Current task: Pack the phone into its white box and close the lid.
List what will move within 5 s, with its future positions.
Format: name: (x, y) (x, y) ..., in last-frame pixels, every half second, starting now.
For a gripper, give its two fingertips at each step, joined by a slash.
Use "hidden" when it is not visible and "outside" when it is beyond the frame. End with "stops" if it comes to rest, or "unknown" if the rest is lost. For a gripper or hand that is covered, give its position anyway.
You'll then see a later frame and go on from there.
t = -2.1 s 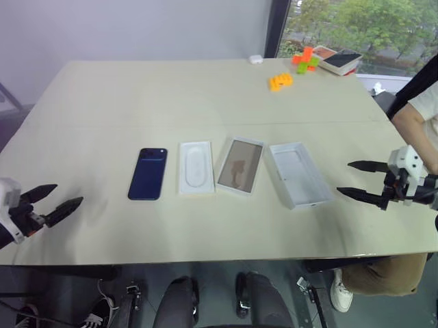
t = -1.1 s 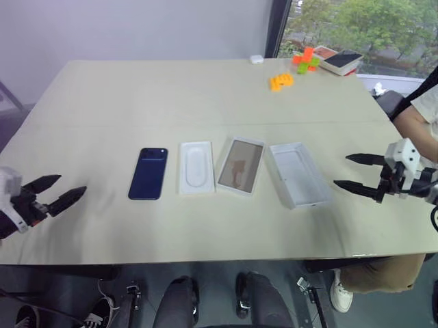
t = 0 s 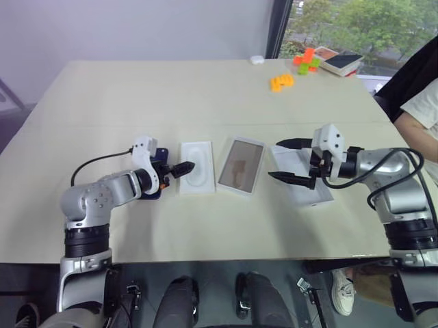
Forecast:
white moulded insert tray: (196, 167) (198, 167) (200, 164) (185, 149) (179, 144) (185, 144) (199, 148) (217, 158) (229, 172) (228, 177) (224, 179)
white box base with brown interior: (242, 165) (242, 165) (242, 165) (242, 165) (244, 165) (238, 172) (233, 180) (230, 183) (230, 183) (227, 181) (225, 181)
left gripper: (191, 165)/(195, 164) (197, 164)/(203, 161) (189, 168)/(192, 167) (174, 153)/(177, 152) (169, 148)/(171, 147) (174, 148)/(177, 147) (188, 153)/(191, 151) (205, 161)/(208, 160) (218, 172)/(221, 171) (221, 167)/(225, 166) (187, 136)/(196, 138)
right gripper: (275, 143)/(268, 173) (272, 144)/(264, 174) (267, 143)/(258, 173) (244, 161)/(235, 188) (235, 174)/(227, 191) (231, 194)/(228, 199) (240, 188)/(238, 198) (258, 166)/(255, 184) (254, 165)/(251, 184) (254, 161)/(250, 179) (241, 154)/(237, 169)

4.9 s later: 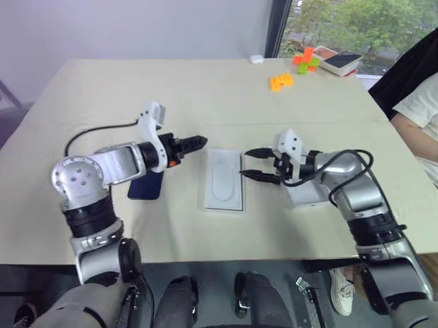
dark blue phone: (148, 174) (148, 174) (148, 174) (148, 174) (148, 174) (148, 174) (147, 173) (146, 173) (142, 175) (146, 174) (172, 174)
left gripper: (203, 139)/(208, 139) (157, 133)/(172, 141) (160, 143)/(172, 156) (158, 145)/(172, 158) (150, 151)/(161, 162) (133, 156)/(139, 158) (140, 164)/(146, 161) (159, 172)/(165, 167) (140, 169)/(149, 167) (134, 169)/(140, 167) (159, 173)/(161, 169)
right gripper: (244, 153)/(239, 172) (233, 161)/(231, 166) (228, 171)/(226, 174) (224, 180)/(222, 182) (226, 165)/(224, 167) (198, 155)/(197, 157) (187, 157)/(185, 159) (183, 163)/(182, 165) (188, 168)/(187, 170) stops

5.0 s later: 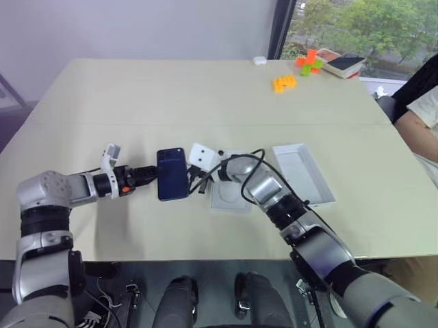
dark blue phone: (172, 174) (174, 174) (174, 174) (176, 173) (183, 165) (177, 166) (170, 169) (171, 168) (172, 168) (170, 153) (201, 163)
left gripper: (159, 173)/(161, 169) (160, 172)/(163, 167) (161, 172)/(164, 165) (163, 171)/(166, 162) (181, 170)/(184, 161) (174, 172)/(177, 165) (167, 175)/(172, 171) (169, 179)/(173, 175) (170, 183)/(174, 180) (170, 172)/(174, 169) (198, 182)/(202, 179)
right gripper: (188, 169)/(187, 172) (190, 173)/(189, 175) (191, 174)/(190, 176) (192, 174)/(191, 176) (188, 174)/(187, 176) (188, 174)/(187, 176) (188, 174)/(187, 176) (189, 174)/(187, 176) (189, 174)/(187, 176) (196, 156)/(194, 158) (233, 164)/(232, 166)

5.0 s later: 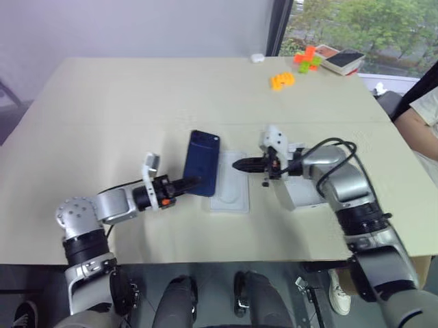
dark blue phone: (201, 163) (218, 165) (224, 167) (221, 178) (233, 176) (237, 178) (237, 178) (235, 178) (230, 180) stops
left gripper: (198, 182)/(202, 179) (214, 184)/(218, 182) (224, 185)/(228, 182) (219, 190)/(227, 184) (227, 195)/(235, 189) (204, 184)/(213, 183) (164, 150)/(179, 159) (162, 151)/(179, 165) stops
right gripper: (233, 164)/(232, 166) (267, 156)/(264, 180) (270, 149)/(266, 180) (265, 146)/(260, 177) (259, 143)/(255, 174) (257, 144)/(251, 173) (255, 146)/(250, 172) (244, 165)/(244, 168) (239, 169)/(238, 172) (257, 163)/(255, 170) (282, 149)/(279, 161)

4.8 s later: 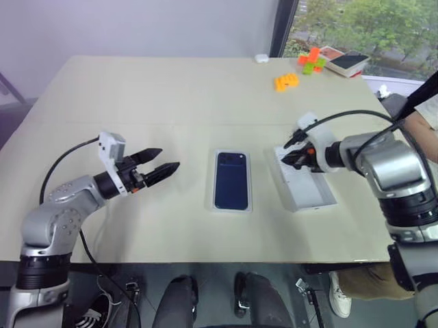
white box lid with phone picture: (305, 178) (305, 178) (305, 178) (304, 178) (303, 178) (303, 175) (280, 141) (242, 111) (215, 129) (200, 156) (198, 163)
left gripper: (163, 150)/(180, 163) (165, 150)/(182, 163) (167, 151)/(184, 163) (169, 152)/(186, 164) (169, 153)/(187, 164) (170, 152)/(188, 163) (168, 152)/(185, 163) (166, 153)/(183, 163) (160, 148)/(178, 157) (153, 143)/(170, 152) (159, 147)/(177, 156)
right gripper: (283, 148)/(281, 161) (280, 152)/(277, 161) (277, 156)/(274, 162) (276, 162)/(272, 164) (276, 174)/(273, 176) (277, 178)/(274, 179) (262, 141)/(259, 141) (235, 106)/(232, 104) (213, 118)/(210, 115) (198, 142)/(195, 140) (196, 151)/(193, 147)

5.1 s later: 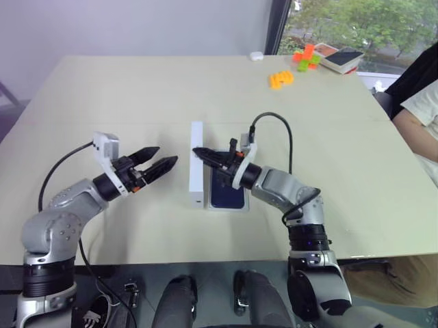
white box lid with phone picture: (197, 164) (201, 166) (209, 168) (214, 169) (218, 176) (216, 176) (223, 176) (231, 176) stops
left gripper: (160, 148)/(178, 156) (181, 158)/(189, 163) (201, 165)/(203, 167) (214, 156)/(217, 159) (217, 157)/(220, 159) (185, 153)/(188, 154) (197, 163)/(199, 165) (209, 174)/(211, 175) (210, 171)/(212, 173) (222, 148)/(224, 149) (230, 154)/(232, 155)
right gripper: (196, 152)/(192, 149) (201, 154)/(197, 151) (207, 151)/(203, 148) (255, 135)/(251, 131) (256, 142)/(247, 143) (257, 137)/(246, 148) (251, 150)/(245, 156) (246, 163)/(244, 165) (248, 169)/(247, 171) (246, 151)/(244, 153) (242, 150)/(241, 152)

